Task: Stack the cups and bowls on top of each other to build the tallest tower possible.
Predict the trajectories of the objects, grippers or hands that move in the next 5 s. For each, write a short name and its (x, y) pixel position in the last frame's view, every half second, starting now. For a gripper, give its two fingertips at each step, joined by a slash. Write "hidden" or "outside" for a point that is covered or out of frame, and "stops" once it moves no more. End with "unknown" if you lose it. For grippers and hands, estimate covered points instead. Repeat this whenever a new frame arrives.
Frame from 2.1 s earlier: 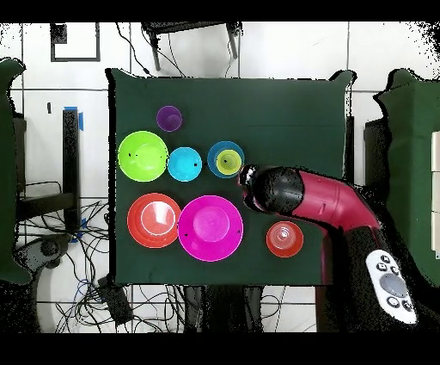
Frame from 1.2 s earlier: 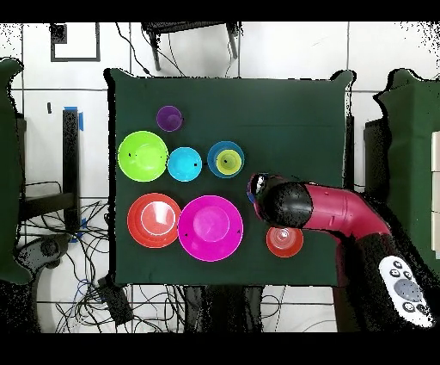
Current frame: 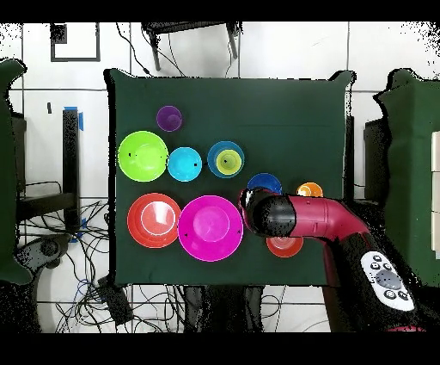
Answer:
gripper: (252, 194)/(265, 196) (250, 199)/(264, 201) (250, 201)/(263, 202) (262, 198)/(276, 200) (277, 199)/(290, 202) (273, 209)/(286, 210) (271, 210)/(284, 210) (268, 207)/(281, 208) (270, 212)/(282, 212) (271, 221)/(283, 221) (272, 223)/(285, 222)

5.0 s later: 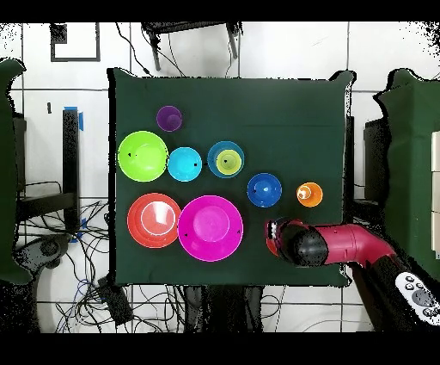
gripper: (272, 222)/(285, 222) (272, 225)/(285, 224) (275, 228)/(288, 227) (278, 223)/(291, 223) (271, 220)/(285, 219) (262, 218)/(276, 216) (255, 219)/(268, 217) (245, 221)/(257, 217) (248, 220)/(260, 217) (269, 214)/(282, 213) (275, 212)/(288, 211)

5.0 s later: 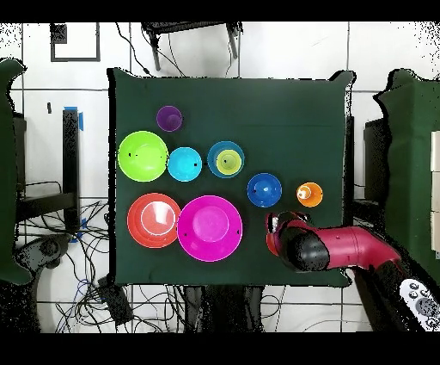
small red bowl: (285, 239) hidden hidden hidden hidden hidden (284, 239) (284, 238) (289, 241) (293, 245) (292, 250)
gripper: (272, 212)/(286, 211) (264, 210)/(277, 209) (264, 210)/(277, 209) (265, 212)/(278, 211) (262, 218)/(275, 216) (263, 219)/(276, 217) (259, 226)/(272, 224) (256, 230)/(268, 227) (262, 233)/(273, 231) (268, 229)/(280, 228) (281, 224)/(294, 225)

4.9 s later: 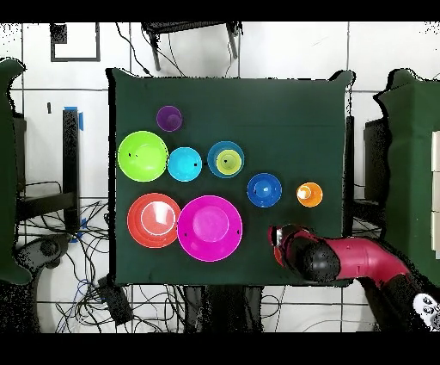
gripper: (274, 226)/(287, 226) (288, 221)/(302, 222) (285, 219)/(299, 218) (275, 218)/(288, 215) (270, 220)/(283, 217) (272, 220)/(285, 218) (276, 222)/(289, 220) (273, 227)/(285, 225) (274, 230)/(287, 227) (289, 235)/(302, 234) (297, 237)/(310, 236)

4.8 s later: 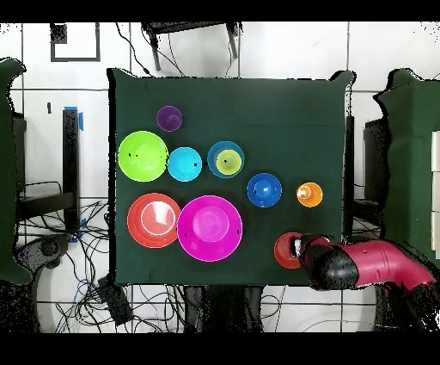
gripper: (295, 237)/(308, 236) (297, 238)/(310, 237) (295, 238)/(309, 236) (295, 235)/(308, 233) (283, 239)/(295, 237) (277, 249)/(289, 247) (278, 253)/(290, 250) (278, 253)/(290, 250) (278, 252)/(289, 250) (279, 252)/(290, 250) (284, 248)/(296, 246)

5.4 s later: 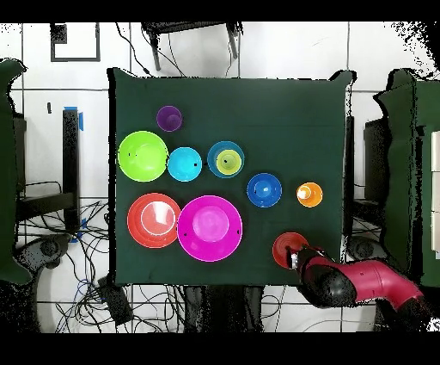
gripper: (291, 245)/(300, 244) (295, 244)/(295, 244) (295, 243)/(295, 243) (289, 244)/(301, 242) (290, 244)/(303, 242) (290, 243)/(303, 242) (284, 244)/(296, 242) (285, 245)/(297, 243) (287, 245)/(299, 243) (289, 242)/(301, 241) (299, 238)/(311, 238)

